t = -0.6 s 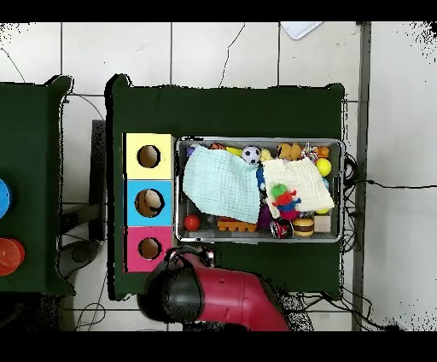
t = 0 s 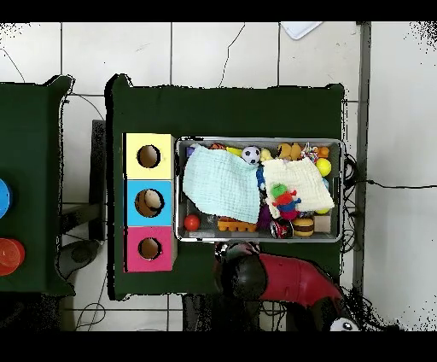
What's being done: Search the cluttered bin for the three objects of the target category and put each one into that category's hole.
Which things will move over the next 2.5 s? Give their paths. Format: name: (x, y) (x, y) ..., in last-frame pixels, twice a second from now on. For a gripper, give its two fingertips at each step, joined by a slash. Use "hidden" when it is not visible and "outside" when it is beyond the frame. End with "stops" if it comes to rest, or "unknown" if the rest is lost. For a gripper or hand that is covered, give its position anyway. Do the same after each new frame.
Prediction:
robot gripper: (224, 248)/(251, 247) (225, 226)/(251, 223) (218, 204)/(245, 200) (218, 198)/(242, 191) (222, 196)/(235, 191) (228, 200)/(235, 197)

